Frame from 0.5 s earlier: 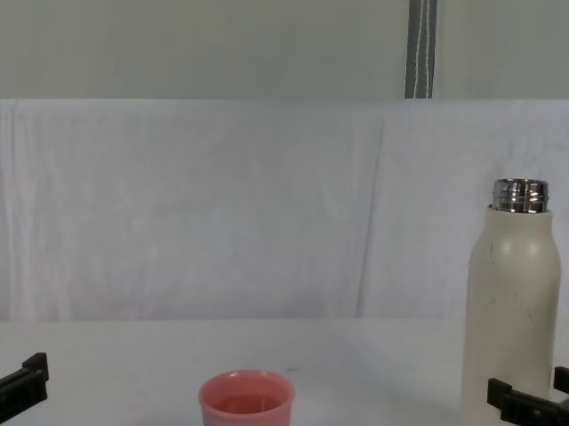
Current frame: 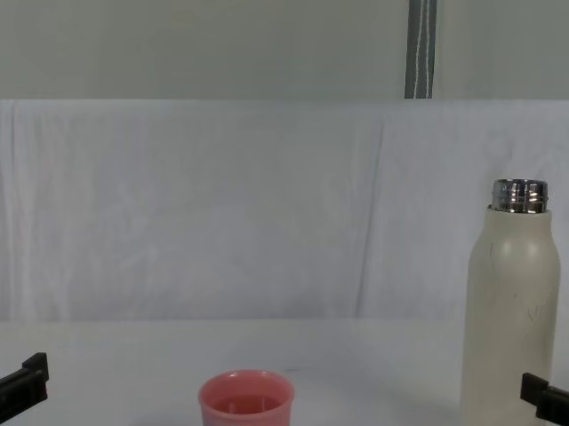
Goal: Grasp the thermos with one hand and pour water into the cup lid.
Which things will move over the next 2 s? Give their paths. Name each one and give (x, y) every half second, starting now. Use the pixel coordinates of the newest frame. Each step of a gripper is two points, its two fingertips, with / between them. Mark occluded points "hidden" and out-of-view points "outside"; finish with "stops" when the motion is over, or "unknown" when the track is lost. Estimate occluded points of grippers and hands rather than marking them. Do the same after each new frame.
robot's right gripper: (523, 373)/outside (557, 352)/outside outside outside outside

